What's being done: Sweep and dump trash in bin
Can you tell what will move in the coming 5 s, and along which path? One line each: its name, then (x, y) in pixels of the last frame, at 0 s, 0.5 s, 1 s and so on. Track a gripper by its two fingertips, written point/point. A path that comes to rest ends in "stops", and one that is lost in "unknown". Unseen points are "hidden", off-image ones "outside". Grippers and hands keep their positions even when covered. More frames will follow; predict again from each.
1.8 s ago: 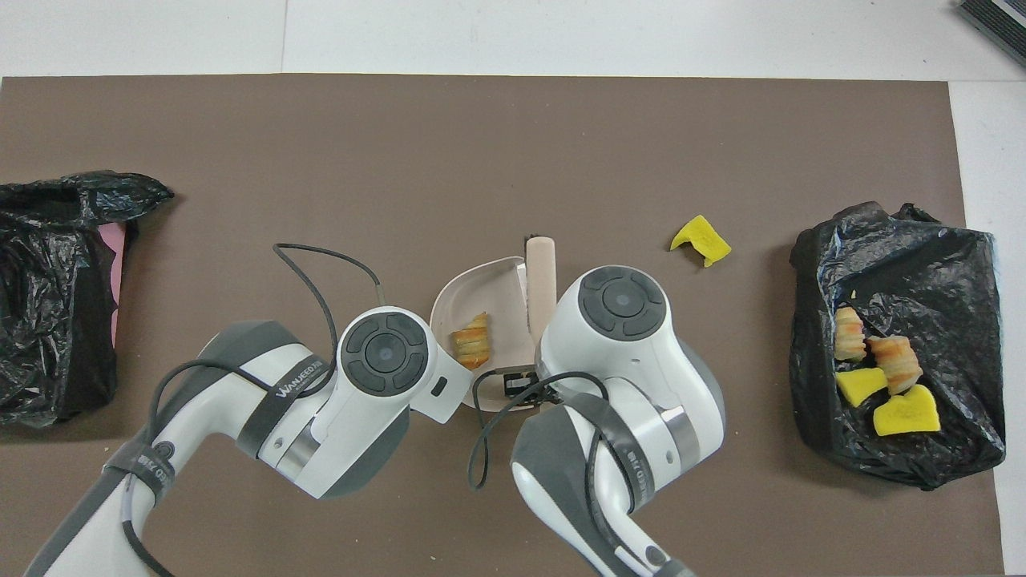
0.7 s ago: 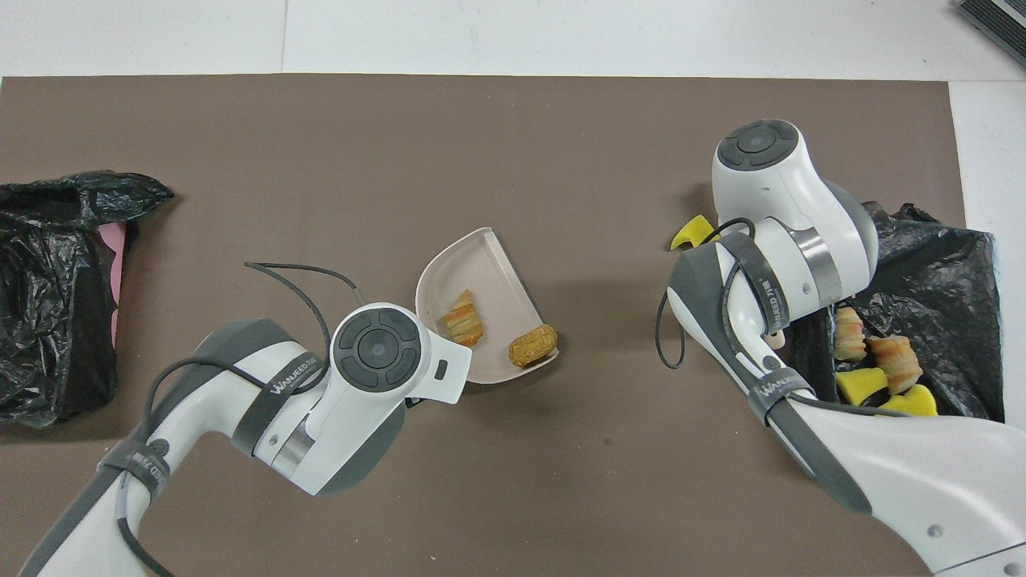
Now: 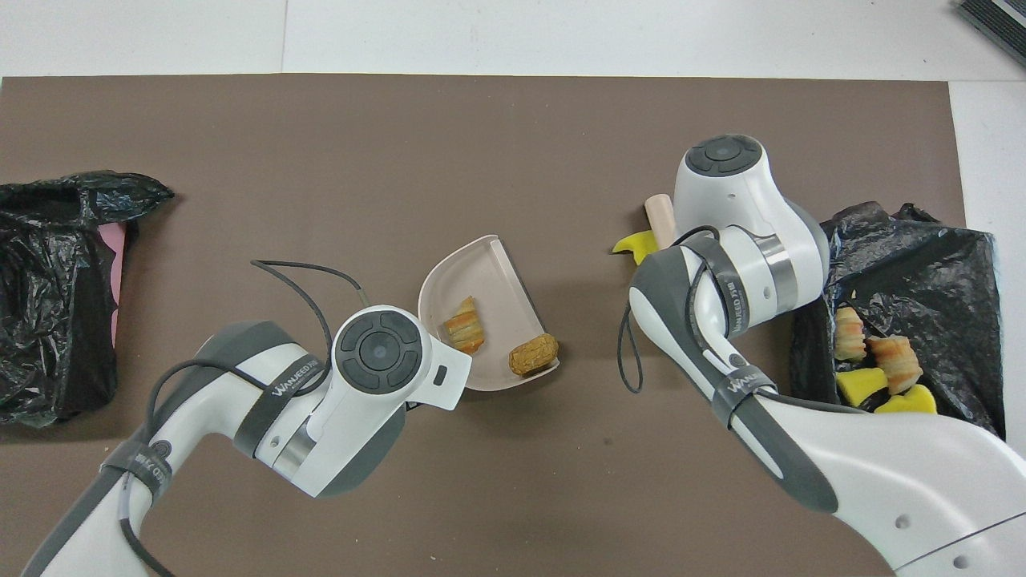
beige dustpan: (470, 322) (468, 328) (469, 334) (470, 338) (466, 332) (457, 323) (445, 305) (434, 280) (392, 246) (326, 217) (204, 220)
beige hand brush: (678, 266) (568, 300) (526, 310) (527, 306) (522, 353) (498, 407) (460, 453) (436, 474) (438, 503) (444, 524) (457, 524)
striped croissant piece: (465, 325) (465, 335) (466, 341) (469, 344) (466, 340) (457, 330) (445, 312) (433, 290) (395, 254) (332, 226) (212, 230)
brown nugget: (534, 354) hidden hidden (519, 385) hidden hidden (506, 338) (497, 311) (459, 274) (392, 248) (256, 263)
yellow sponge piece: (638, 247) (539, 287) (510, 300) (507, 296) (498, 334) (479, 352) (461, 345) (457, 337) (419, 303) (346, 278) (200, 285)
robot's left gripper: (400, 368)/(392, 349) (399, 375)/(391, 356) (397, 377)/(391, 357) (397, 374)/(392, 355) (396, 373)/(391, 354) (389, 365)/(383, 346) (375, 353)/(368, 334) (366, 332)/(357, 314) (336, 297)/(328, 278) (249, 268)/(241, 248) (106, 270)/(102, 248)
robot's right gripper: (703, 331)/(688, 336) (592, 370)/(578, 376) (550, 394)/(533, 398) (555, 393)/(537, 396) (547, 439)/(529, 442) (510, 500)/(493, 503) (477, 545)/(459, 548) (452, 569)/(434, 572) outside outside outside

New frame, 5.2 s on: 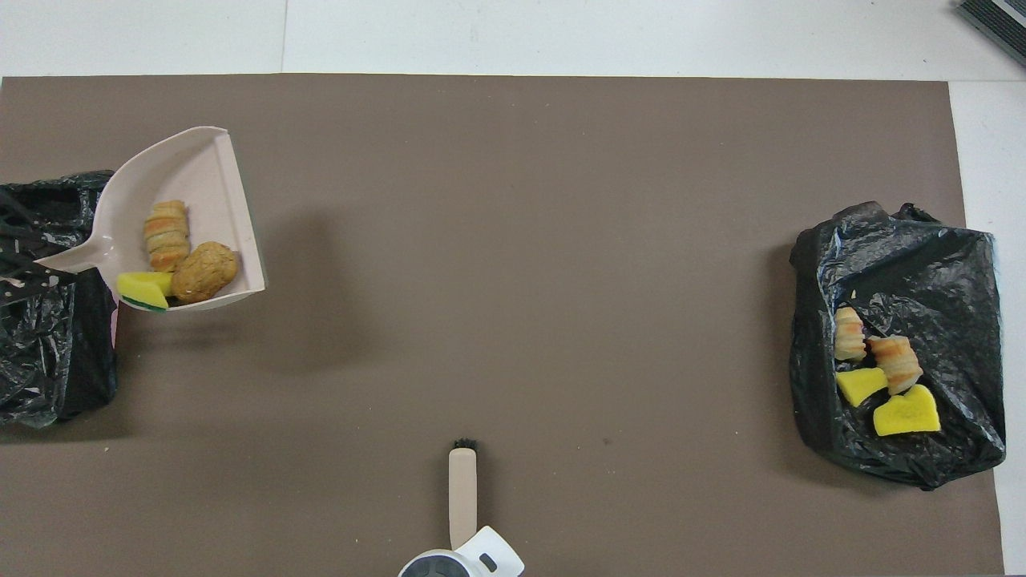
beige dustpan: (157, 226) (32, 264) (9, 270) hidden hidden hidden hidden hidden hidden (77, 269) (167, 266)
beige hand brush: (462, 523) (465, 512) (473, 506) stops
striped croissant piece: (167, 234) (19, 270) hidden hidden (0, 276) (11, 282) (17, 285) (18, 285) (18, 285) hidden hidden
brown nugget: (204, 272) (55, 316) (8, 320) hidden (14, 337) (31, 347) stops
yellow sponge piece: (144, 290) (6, 328) hidden hidden hidden hidden hidden hidden hidden hidden hidden
robot's left gripper: (63, 277)/(59, 255) outside outside outside outside outside outside outside outside outside (76, 342)/(55, 324)
robot's right gripper: outside outside outside (495, 544)/(452, 544) (575, 487)/(504, 480) (757, 410)/(676, 396) (907, 336)/(811, 319) (962, 301)/(860, 289) (963, 303)/(861, 291) (967, 302)/(865, 289) (993, 298)/(891, 289)

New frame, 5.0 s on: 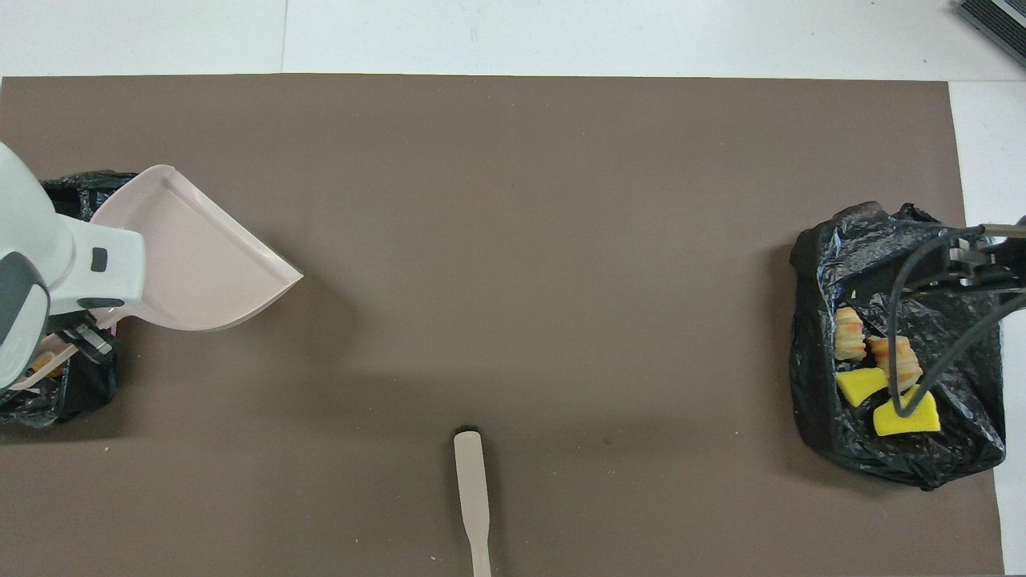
beige dustpan: (173, 266) (266, 253) (368, 244) (428, 253) (459, 263) stops
robot's left gripper: (84, 343)/(62, 325) (222, 347)/(197, 338) (350, 342)/(325, 337) (431, 337)/(409, 334) (472, 332)/(449, 332) (470, 286)/(407, 291) (376, 222)/(310, 230) (259, 201)/(188, 209) (206, 214)/(131, 217) (190, 244)/(110, 246) (146, 263)/(59, 268)
robot's right gripper: (997, 298)/(896, 289) (1012, 304)/(911, 295) (1020, 306)/(918, 296) (1010, 304)/(911, 294) stops

